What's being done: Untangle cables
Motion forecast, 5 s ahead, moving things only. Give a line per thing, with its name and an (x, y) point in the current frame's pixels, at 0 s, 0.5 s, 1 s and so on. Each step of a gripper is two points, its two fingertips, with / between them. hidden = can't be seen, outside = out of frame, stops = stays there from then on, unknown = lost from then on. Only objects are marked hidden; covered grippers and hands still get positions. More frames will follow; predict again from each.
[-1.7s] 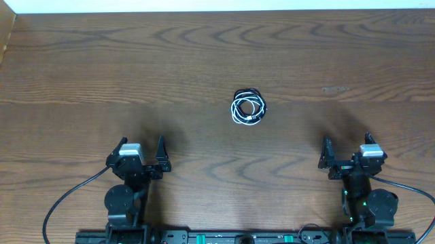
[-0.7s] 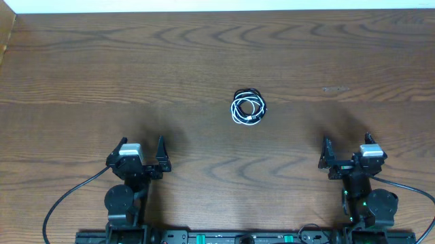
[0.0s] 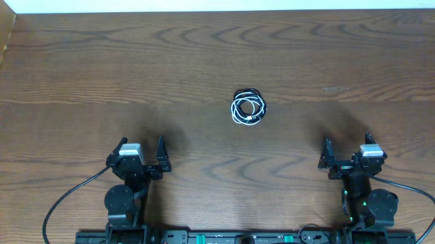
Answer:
robot's left gripper: (128, 138)/(162, 138) (128, 138)/(162, 138) (130, 138)/(163, 137) (137, 125)/(168, 132) (120, 126)/(159, 128) (135, 139)/(171, 134) (124, 129)/(162, 115) (131, 131)/(167, 116) (139, 149)/(172, 135) (151, 155)/(181, 143) (153, 148)/(183, 137)

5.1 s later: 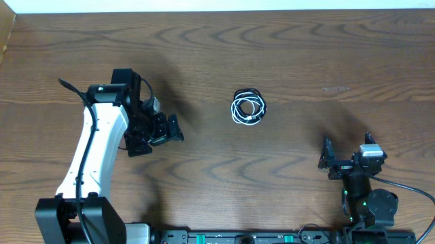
robot's left gripper: (153, 149)/(183, 138) (157, 151)/(187, 142) (167, 146)/(198, 141) (172, 146)/(203, 142) (176, 156)/(206, 152) (176, 157)/(206, 152) (176, 157)/(206, 152) (177, 155)/(206, 150) (178, 150)/(207, 145) stops

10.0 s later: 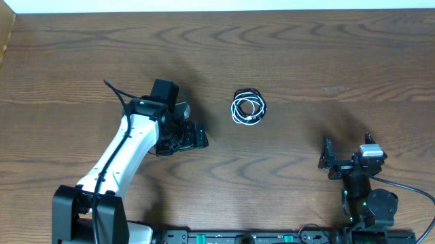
white cable: (247, 108) (247, 108) (247, 108) (247, 108) (247, 108) (247, 108) (246, 101) (241, 104) (226, 139) (226, 138) (225, 129)
black cable: (249, 104) (249, 104) (249, 104) (249, 104) (249, 104) (249, 104) (247, 98) (242, 102) (226, 136) (228, 136) (226, 127)
robot's left gripper: (178, 148)/(208, 144) (178, 148)/(208, 144) (179, 146)/(208, 141) (193, 124)/(220, 117) (213, 112)/(240, 105) (229, 110)/(240, 107) (237, 94)/(240, 94) (232, 95)/(239, 94) (223, 109)/(233, 108) (201, 131)/(218, 129) (209, 130)/(212, 130)

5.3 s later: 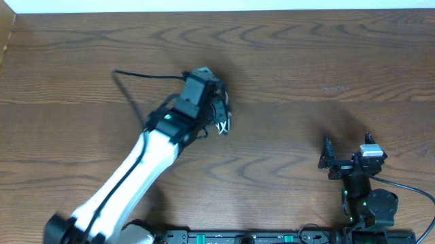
white cable: (220, 116) (220, 131) (220, 140) (220, 140) (220, 140) (222, 136) (252, 81) (252, 112) (256, 127) stops
black cable: (218, 114) (218, 129) (218, 138) (219, 138) (220, 138) (222, 136) (256, 96) (250, 111) stops
robot's left gripper: (219, 104)/(221, 104) (220, 102)/(224, 100) (214, 115)/(223, 112) (214, 124)/(227, 119) (224, 124)/(230, 122) (235, 103)/(236, 102) (241, 69)/(242, 69) (250, 73)/(253, 72) (223, 115)/(240, 112) (212, 132)/(236, 129) (235, 132)/(257, 138)

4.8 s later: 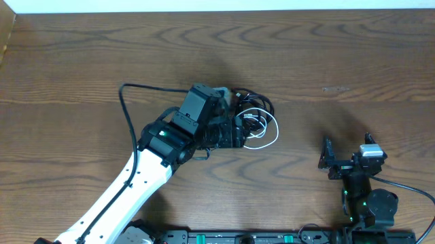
robot's left gripper: (227, 130)/(251, 132) (210, 133)/(235, 127) (212, 133)/(233, 124) (232, 137)/(251, 129) (232, 139)/(252, 130) (232, 139)/(252, 130) (232, 139)/(252, 130) (232, 139)/(252, 130) (232, 139)/(252, 130) (242, 136)/(255, 129) (250, 132)/(254, 130)

